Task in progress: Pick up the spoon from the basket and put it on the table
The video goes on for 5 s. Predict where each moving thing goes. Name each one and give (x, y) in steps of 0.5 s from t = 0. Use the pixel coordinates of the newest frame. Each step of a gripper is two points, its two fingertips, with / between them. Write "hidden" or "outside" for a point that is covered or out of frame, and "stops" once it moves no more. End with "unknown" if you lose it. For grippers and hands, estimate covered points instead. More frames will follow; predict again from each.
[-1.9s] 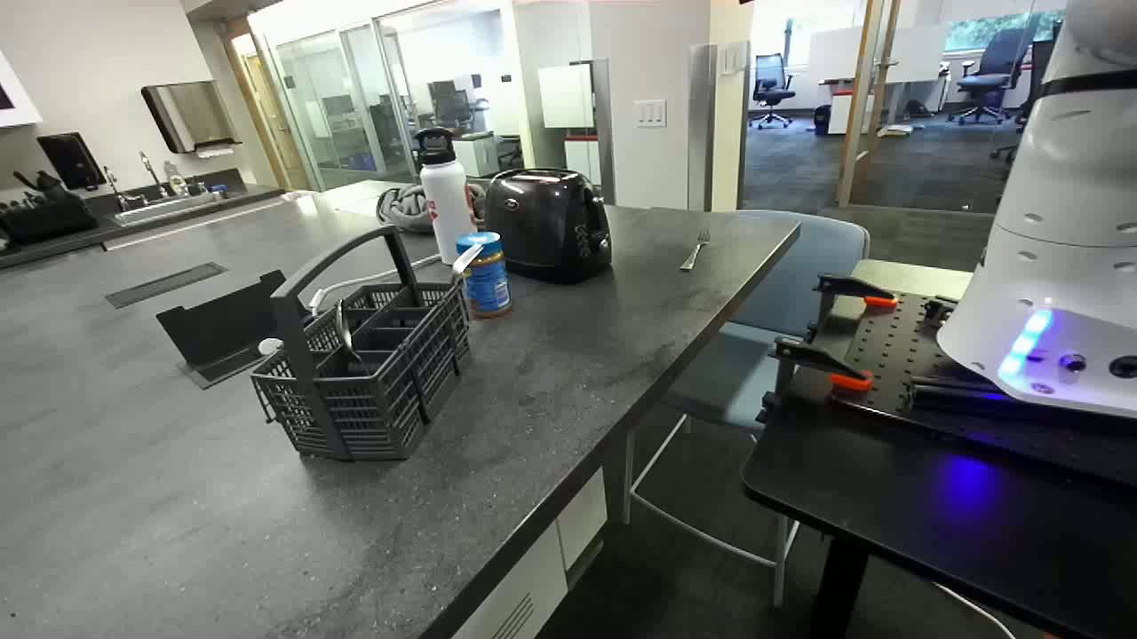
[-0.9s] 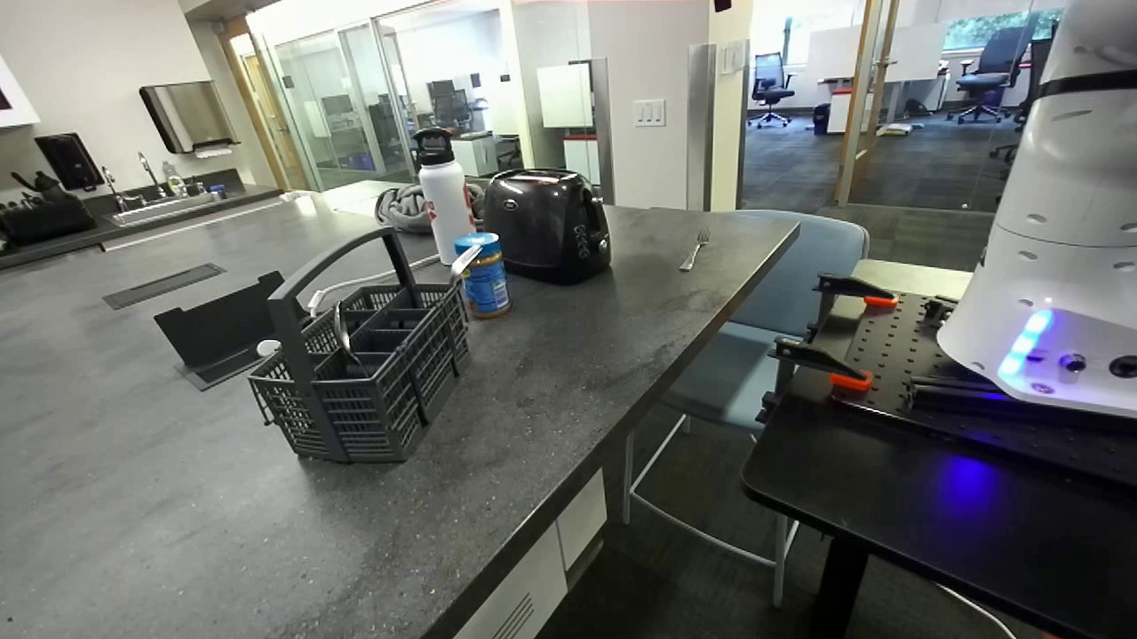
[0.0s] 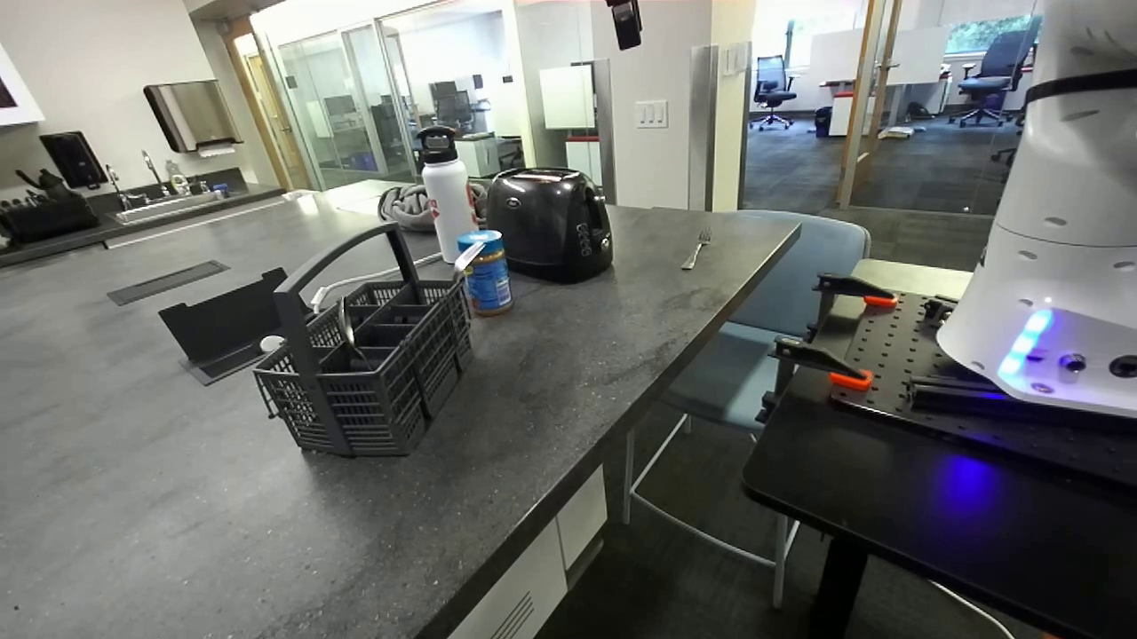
gripper: (630, 36)/(629, 48) (626, 36)/(621, 49) (594, 48)/(549, 59) (490, 178)/(410, 183) (453, 223)/(370, 230) (441, 230)/(349, 231) (442, 242)/(347, 243) (425, 271)/(330, 273) (400, 288)/(321, 290) (391, 293)/(324, 295) (375, 306)/(335, 308)

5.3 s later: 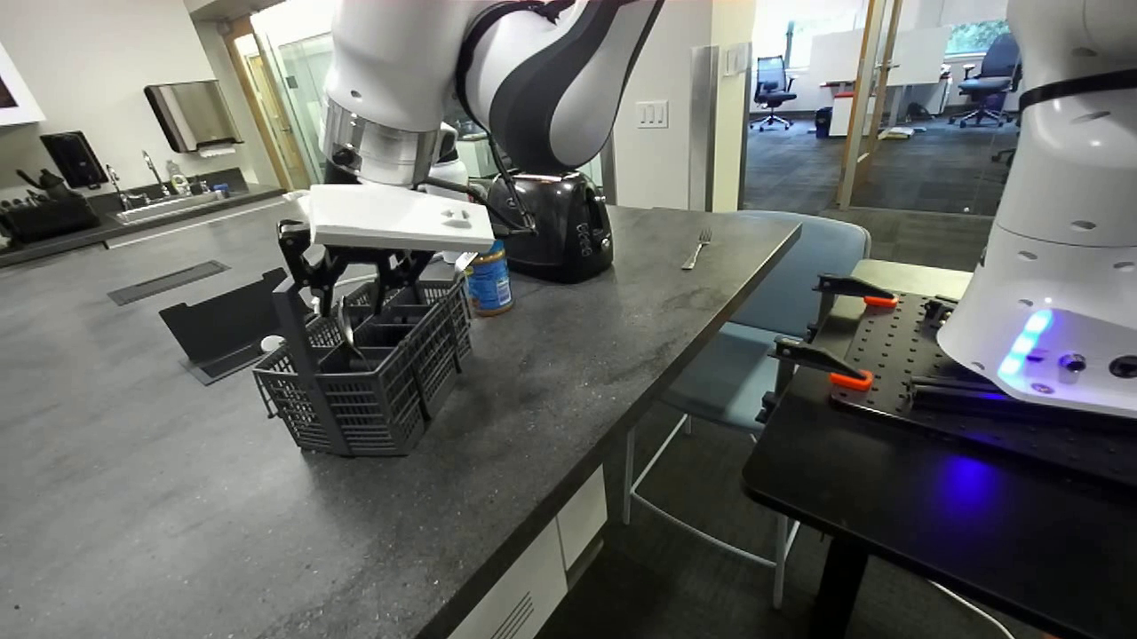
metal spoon: (361, 362) (359, 362) (355, 362) (357, 362) (360, 361) (344, 337) (336, 321) (322, 287) (354, 232) (470, 183) (520, 190)
gripper: (372, 310)/(325, 311) (362, 313)/(321, 314) (343, 310)/(323, 311) (364, 324)/(340, 326) (351, 330)/(344, 331) (327, 289)/(321, 288) (333, 272)/(326, 271) (318, 233)/(311, 231) (346, 185)/(339, 183) (448, 153)/(441, 154) (490, 154)/(485, 157)

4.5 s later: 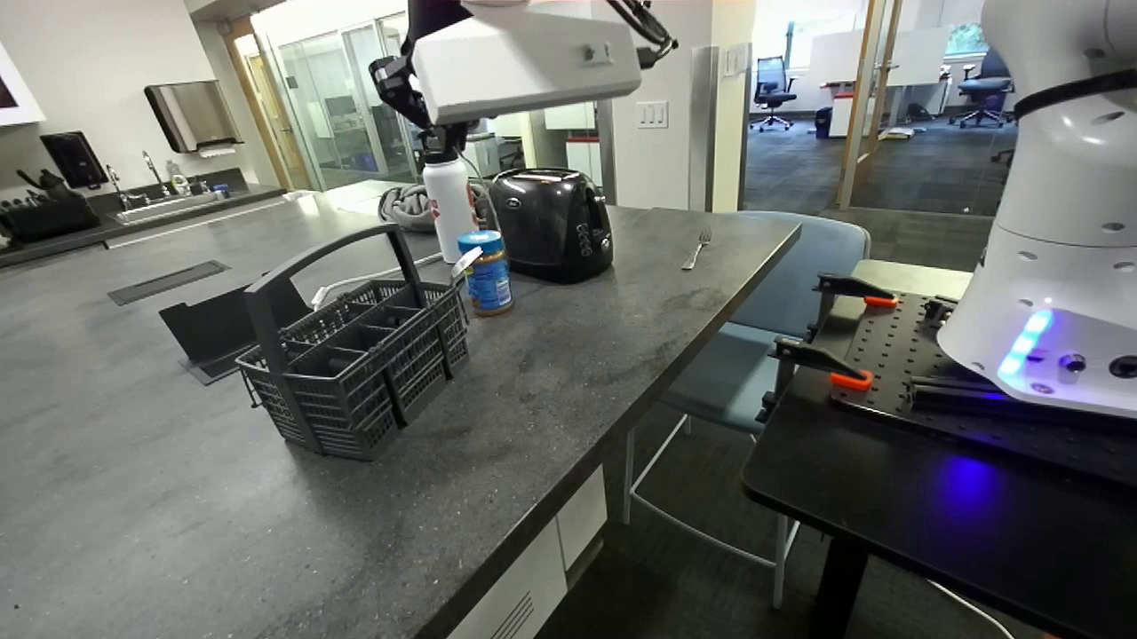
metal spoon: (478, 179) (523, 191) (568, 203) (585, 207) (578, 225) (582, 267) (597, 318) stops
gripper: (451, 148)/(445, 149) (493, 157)/(488, 161) (549, 195)/(547, 199) (552, 202)/(550, 206) (545, 212)/(544, 216) (550, 256)/(550, 260) (565, 302)/(566, 306) (574, 317)/(576, 327) (574, 286)/(582, 327) (589, 214)/(592, 270) (601, 143)/(596, 197)

